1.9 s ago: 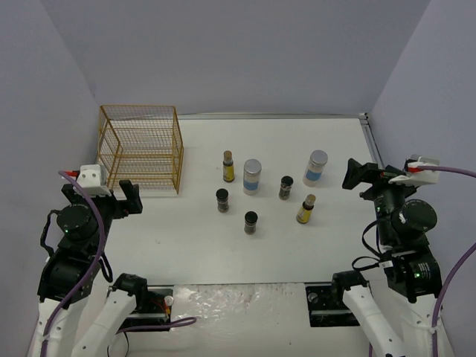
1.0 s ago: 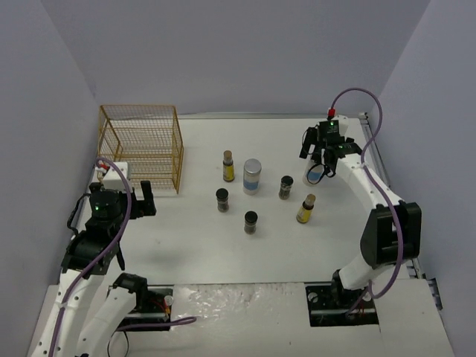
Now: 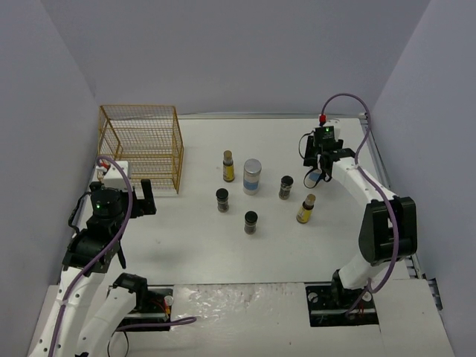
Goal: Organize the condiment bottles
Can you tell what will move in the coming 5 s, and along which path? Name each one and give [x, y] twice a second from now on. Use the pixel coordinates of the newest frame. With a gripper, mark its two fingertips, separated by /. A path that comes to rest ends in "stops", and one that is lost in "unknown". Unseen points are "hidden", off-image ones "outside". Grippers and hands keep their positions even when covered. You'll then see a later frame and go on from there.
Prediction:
white jar with blue label and silver lid: [316, 170] [251, 174] [190, 178] [184, 207] [184, 206] [184, 206] [184, 206] [184, 206] [184, 207] [156, 163] [122, 110]
robot's left gripper: [122, 195]/[152, 194] [121, 196]/[151, 194] [103, 195]/[136, 191] [100, 201]/[134, 198] [114, 199]/[146, 197] [149, 189]/[176, 192] [175, 191]/[199, 199] [173, 194]/[196, 202] [177, 201]/[193, 206] [169, 183]/[183, 187] [107, 102]/[126, 101]
robot's right gripper: [312, 160]/[326, 162] [272, 132]/[288, 126] [187, 185]/[196, 172] [176, 207]/[183, 195] [176, 210]/[189, 186] [243, 173]/[270, 153] [263, 181]/[291, 165] [267, 183]/[295, 168] stops

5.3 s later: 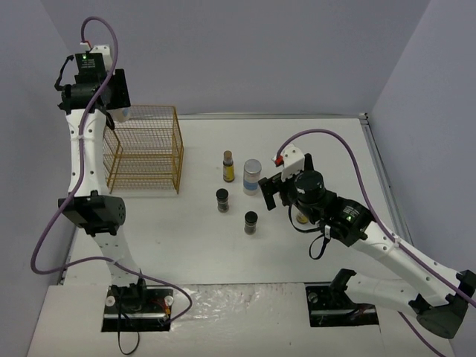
white jar with blue label and silver lid: [114, 104] [115, 108] [115, 112] [119, 122] [124, 135] [126, 140] stops
white jar with blue label and silver lid: [252, 177] [252, 177] [252, 177] [252, 177] [252, 177] [252, 177] [252, 177] [252, 177] [252, 177] [252, 178] [242, 139]
robot's left gripper: [109, 103]/[125, 102] [104, 101]/[120, 100] [111, 113]/[126, 112] [112, 116]/[127, 115] [119, 130]/[135, 128] [117, 129]/[140, 126] [201, 133]/[227, 143] [243, 162]/[263, 177] [245, 164]/[264, 178] [249, 169]/[260, 177] [239, 135]/[252, 143]
robot's right gripper: [264, 187]/[291, 172] [262, 189]/[288, 173] [260, 191]/[286, 176] [260, 194]/[285, 179] [260, 198]/[285, 183] [259, 198]/[284, 184] [272, 190]/[300, 178] [286, 194]/[315, 184] stops

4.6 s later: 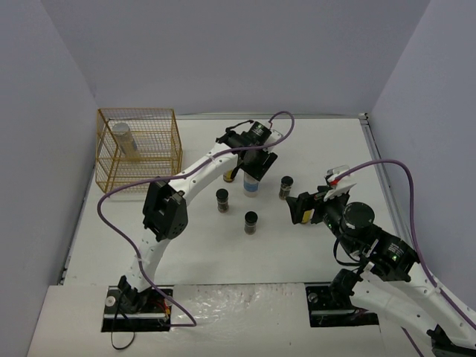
white jar with blue label and silver lid: [252, 178] [233, 128] [144, 113] [135, 113] [140, 116] [146, 129] [147, 139] stops
robot's left gripper: [250, 170]/[260, 177] [220, 117]/[235, 123] [128, 106]/[145, 107] [126, 109]/[142, 109] [132, 111]/[148, 111] [140, 120]/[154, 121] [138, 124]/[159, 124] [148, 125]/[173, 126] [212, 154]/[234, 163] [220, 159]/[238, 168] [226, 158]/[235, 163]

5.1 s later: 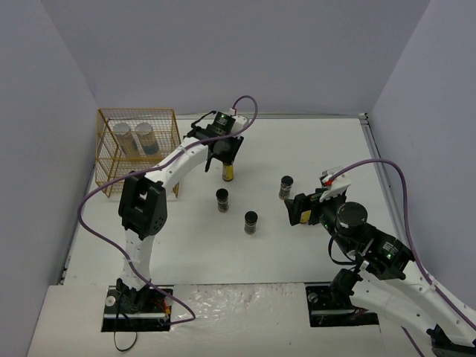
yellow-label bottle with tan cap: [228, 166] [219, 165] [141, 143] [108, 136] [117, 148] [124, 157] [127, 161] hidden [127, 161] stops
yellow-label bottle with tan cap: [306, 209] [306, 209] [306, 209] [306, 209] [306, 209] [306, 209] [306, 209] [306, 209] [306, 209] [293, 201] [265, 179]
robot's left gripper: [228, 158]/[234, 161] [220, 156]/[225, 158] [131, 122]/[138, 122] [103, 126]/[110, 125] [116, 142]/[122, 141] [121, 153]/[132, 151] [114, 152]/[139, 147] [142, 172]/[170, 172] [146, 191]/[173, 192] stops
robot's right gripper: [286, 200]/[314, 190] [286, 200]/[314, 190] [287, 200]/[315, 190] [286, 201]/[314, 190] [285, 201]/[312, 190] [284, 201]/[311, 190] [284, 196]/[313, 191] [297, 187]/[323, 190] [298, 199]/[321, 202] [303, 200]/[309, 200] [292, 186]/[299, 185]

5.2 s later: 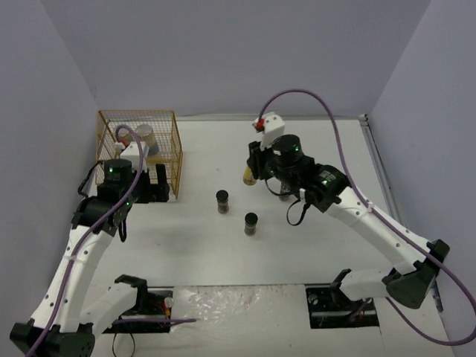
yellow-label bottle with tan cap: [251, 170] [224, 186] [194, 204] [190, 205] [191, 205] [191, 205] [191, 205] [191, 205] [190, 205] [185, 194] [164, 161]
robot's left gripper: [140, 186]/[168, 186] [106, 191]/[139, 186] [114, 200]/[146, 197] [120, 199]/[151, 197] [133, 198]/[162, 198] [160, 189]/[186, 191] [177, 193]/[201, 197] [183, 197]/[203, 200] [186, 198]/[196, 200] [183, 198]/[191, 199] [146, 142]/[155, 142]
robot's right gripper: [249, 160]/[255, 157] [191, 200]/[194, 195] [182, 205]/[185, 199] [183, 202]/[186, 197] [186, 209]/[199, 187] [252, 183]/[276, 165] [268, 189]/[294, 176] stops

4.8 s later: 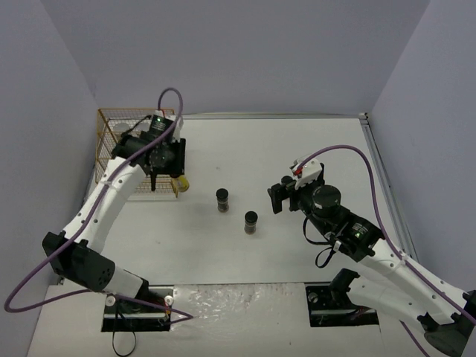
yellow-label bottle with tan cap: [178, 176] [148, 143] [146, 140] [149, 149] [151, 160] [151, 159] [151, 159] [151, 159] [151, 159] [151, 159] hidden
small spice jar with black cap: [222, 200] [222, 200] [222, 200] [222, 200] [222, 200] [222, 200] [222, 200] [222, 200] [222, 200] [221, 201] [167, 169]
robot's left gripper: [173, 172]/[181, 172] [140, 132]/[148, 131] [142, 131]/[150, 130] [144, 135]/[152, 135] [149, 154]/[156, 154] [141, 151]/[159, 149] [172, 159]/[198, 164] [212, 194]/[233, 202] [215, 196]/[232, 203] [220, 195]/[228, 199] [165, 165]/[175, 166]

